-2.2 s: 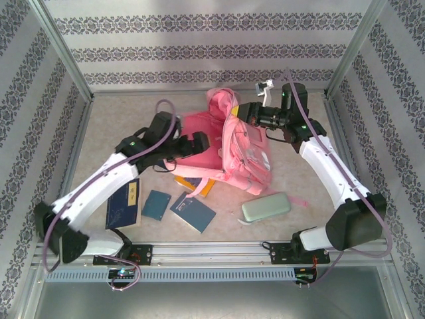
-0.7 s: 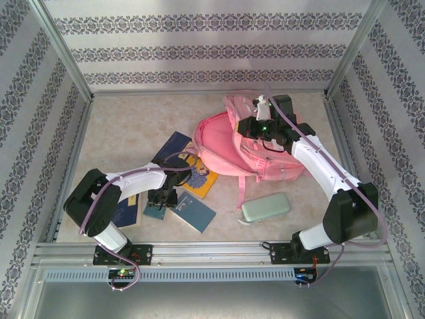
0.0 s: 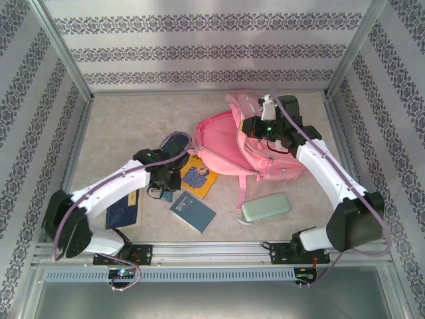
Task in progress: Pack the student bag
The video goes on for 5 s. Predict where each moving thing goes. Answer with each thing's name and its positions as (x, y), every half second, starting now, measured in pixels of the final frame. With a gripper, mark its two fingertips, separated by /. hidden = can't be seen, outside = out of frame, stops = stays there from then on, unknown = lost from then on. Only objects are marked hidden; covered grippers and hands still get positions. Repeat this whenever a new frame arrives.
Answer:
pink backpack: (250, 140) (251, 140) (253, 140) (255, 141) (257, 141) (258, 141) (264, 142) (271, 142) stops
small teal wallet: (167, 192) (191, 154) (211, 134) hidden hidden (250, 134) (256, 136) (268, 135) stops
robot's left gripper: (170, 187)/(172, 188) (184, 152)/(186, 152) (232, 125)/(232, 124) (255, 124)/(256, 123) (264, 142)/(273, 132) (238, 130)/(253, 122) (211, 164)/(229, 171) (242, 197)/(256, 217) (255, 201)/(267, 223) (254, 200)/(266, 222) (253, 197)/(264, 219)
robot's right gripper: (242, 126)/(242, 126) (248, 125)/(248, 125) (250, 125)/(250, 125) (251, 123)/(252, 123) (253, 121)/(253, 121) (262, 120)/(262, 120) (266, 124)/(266, 124) (275, 125)/(275, 125) stops

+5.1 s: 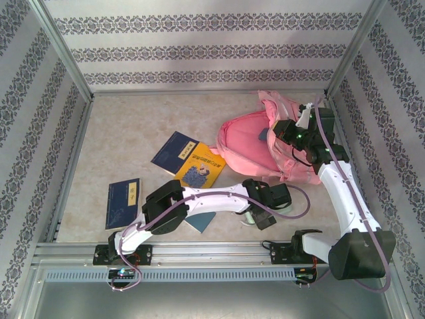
pink backpack: (271, 142) (271, 142) (272, 142) (272, 143) (272, 144) (269, 145) (267, 146) (268, 149) (272, 147) (276, 145) (280, 147)
mint green pencil case: (268, 209) (265, 205) (245, 182) (241, 158) (250, 141) (248, 132) (249, 135) (250, 141) (251, 142) (252, 144) hidden
robot's left gripper: (252, 197)/(264, 219) (253, 200)/(262, 217) (231, 193)/(240, 208) (236, 142)/(247, 152) (237, 141)/(247, 148) (238, 134)/(249, 143) (231, 134)/(248, 143) (204, 130)/(222, 130) (224, 148)/(224, 147) (227, 146)/(228, 145) (232, 151)/(233, 150)
robot's right gripper: (275, 126)/(275, 126) (275, 126)/(275, 127) (279, 126)/(279, 126) (277, 123)/(277, 123) (274, 123)/(274, 123) (269, 121)/(270, 121) (269, 124)/(269, 124) (271, 137)/(271, 137) (272, 139)/(272, 139) (252, 147)/(261, 147) (241, 144)/(245, 142)

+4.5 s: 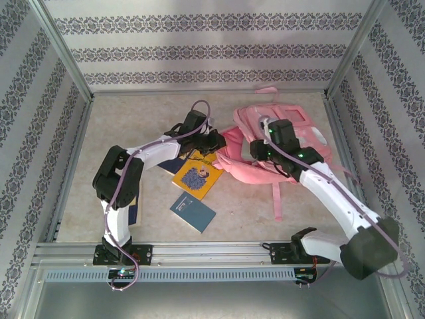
mint green pencil case: (252, 144) hidden (252, 150) (250, 152) hidden hidden hidden hidden hidden hidden hidden
teal notebook: (193, 212) (193, 212) (193, 212) (193, 212) (193, 212) (193, 212) (193, 212) (191, 205) (192, 203) (203, 205) (220, 209)
robot's left gripper: (225, 146)/(226, 145) (232, 150)/(233, 150) (221, 158)/(231, 154) (180, 166)/(204, 163) (160, 191)/(183, 190) (167, 200)/(188, 198) (168, 202)/(188, 198) (171, 203)/(189, 198) (180, 209)/(195, 204) (184, 209)/(195, 206) (190, 218)/(201, 215)
robot's right gripper: (254, 146)/(262, 146) (239, 145)/(246, 141) (259, 128)/(259, 128) (253, 137)/(254, 137) (235, 157)/(247, 153) (217, 228)/(225, 228) (207, 223)/(214, 225) (200, 208)/(208, 211) (206, 205)/(215, 209) (203, 201)/(210, 205) (223, 199)/(232, 201)

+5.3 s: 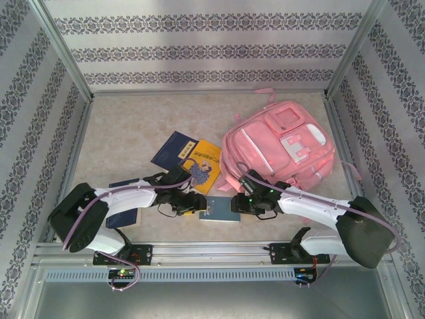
teal notebook: (220, 209) (218, 209) (220, 209) (221, 209) (221, 206) (220, 182) (219, 158) (220, 141) (224, 140) (202, 142) (187, 150)
robot's left gripper: (195, 212)/(206, 209) (200, 214)/(205, 212) (203, 214)/(207, 213) (203, 213)/(206, 212) (203, 214)/(208, 213) (199, 200)/(218, 198) (179, 173)/(193, 169) (206, 163)/(214, 152) (213, 145)/(215, 138) (205, 141)/(205, 140) (167, 157)/(169, 156)
robot's right gripper: (234, 208)/(243, 209) (228, 206)/(237, 209) (228, 206)/(237, 210) (230, 207)/(237, 210) (231, 207)/(237, 210) (225, 192)/(226, 192) (228, 153)/(230, 154) (233, 138)/(234, 140) (236, 142)/(237, 143) (236, 146)/(239, 150) (243, 135)/(256, 136)

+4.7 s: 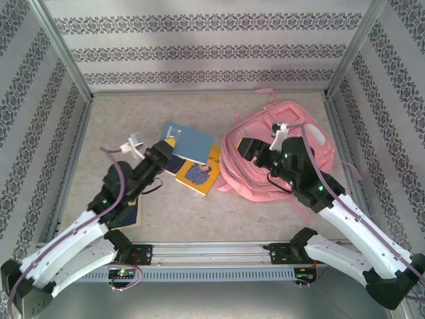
pink backpack: (277, 152) (276, 152) (276, 152) (276, 152) (274, 153) (272, 153) (270, 152) (270, 151) (269, 150) (268, 152) (267, 155)
mint green pencil case: hidden hidden hidden hidden hidden hidden (239, 156) (235, 157) (231, 158) (230, 156) (230, 151)
teal notebook: (187, 143) (187, 155) (187, 168) (187, 173) (188, 172) (198, 159) (207, 148) hidden hidden hidden hidden
robot's left gripper: (174, 142)/(175, 141) (172, 165)/(174, 165) (176, 167)/(178, 167) (177, 167)/(178, 166) (178, 165)/(179, 164) (183, 157)/(185, 156) (210, 139)/(211, 138) (252, 143)/(253, 141) (253, 155)/(262, 145) (217, 154)/(229, 146) (167, 159)/(188, 153)
robot's right gripper: (239, 141)/(250, 145) (248, 141)/(260, 142) (244, 150)/(253, 151) (255, 144)/(267, 146) (243, 153)/(248, 154) (261, 133)/(261, 133) (263, 125)/(263, 125) (262, 120)/(262, 120) (265, 119)/(265, 119) (268, 125)/(268, 125) (273, 128)/(273, 128)

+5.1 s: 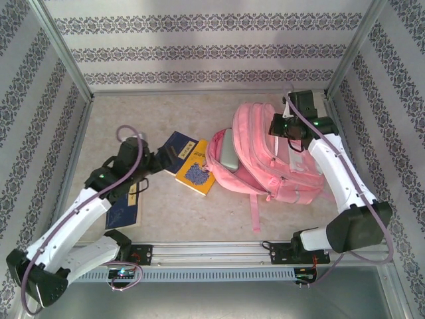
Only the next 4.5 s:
thick navy book with yellow label: (124, 203) (124, 203) (145, 191) (154, 189) (154, 189) (155, 188) (160, 185) (167, 171) (172, 156) (169, 141)
robot's left gripper: (149, 162)/(171, 153) (126, 203)/(144, 187) (160, 190)/(172, 175) (132, 193)/(149, 177) (134, 202)/(146, 187) (141, 203)/(149, 190) (142, 204)/(151, 190) (139, 193)/(153, 177) (152, 177)/(160, 160) (156, 157)/(159, 143)
robot's right gripper: (276, 126)/(276, 126) (250, 134)/(267, 133) (205, 175)/(218, 172) (172, 191)/(183, 190) (162, 189)/(174, 191) (160, 185)/(171, 187) (164, 188)/(165, 188) (169, 176)/(169, 176) (181, 157)/(181, 157) (175, 140)/(176, 141)

